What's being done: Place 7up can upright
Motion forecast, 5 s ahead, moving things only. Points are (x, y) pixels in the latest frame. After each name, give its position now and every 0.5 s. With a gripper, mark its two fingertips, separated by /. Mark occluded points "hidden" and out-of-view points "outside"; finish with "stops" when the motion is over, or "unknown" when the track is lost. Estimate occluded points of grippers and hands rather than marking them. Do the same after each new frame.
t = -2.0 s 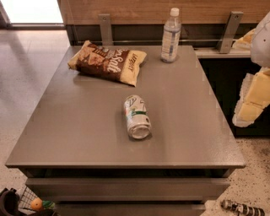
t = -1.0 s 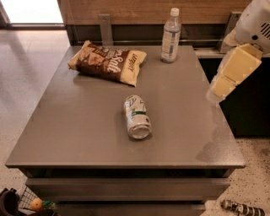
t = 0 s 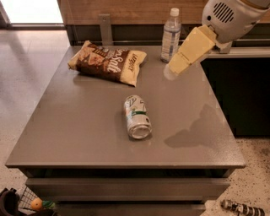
robot gripper with yellow fingers: (167, 76)/(221, 47) (164, 73)/(223, 50) (158, 69)/(222, 51) (142, 76)/(210, 60) (127, 81)/(198, 71) (119, 88)/(188, 80) (111, 98)/(178, 89) (105, 107)/(171, 97) (103, 113)/(167, 105) (119, 117)/(157, 113) (125, 119)/(153, 116)

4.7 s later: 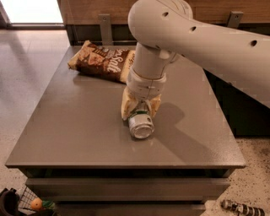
white and green 7up can: (140, 116) (140, 116) (140, 116) (140, 115) (143, 102) (147, 83) (147, 71) (146, 64) (143, 65) (139, 68) (135, 71)
robot gripper with yellow fingers: (125, 119)/(153, 116) (125, 119)/(153, 116) (125, 119)/(153, 116) (126, 117)/(154, 115) (128, 105)/(157, 102) (132, 86)/(157, 79) (130, 73)/(152, 64) (128, 66)/(144, 55) (125, 67)/(140, 54) (122, 72)/(136, 57) (119, 75)/(133, 59)

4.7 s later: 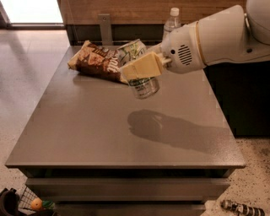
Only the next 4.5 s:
white and green 7up can: (138, 69) (134, 72) (130, 75) (127, 76) (130, 78) (131, 84) (129, 92) (127, 100) (130, 106) (133, 111)
robot gripper with yellow fingers: (121, 73)/(135, 58) (118, 76)/(132, 60) (115, 79)/(130, 63) (114, 82)/(128, 65) (117, 86)/(130, 66) (119, 92)/(131, 71) (118, 99)/(130, 79) (115, 107)/(127, 87) (118, 113)/(131, 94) (122, 118)/(135, 99)

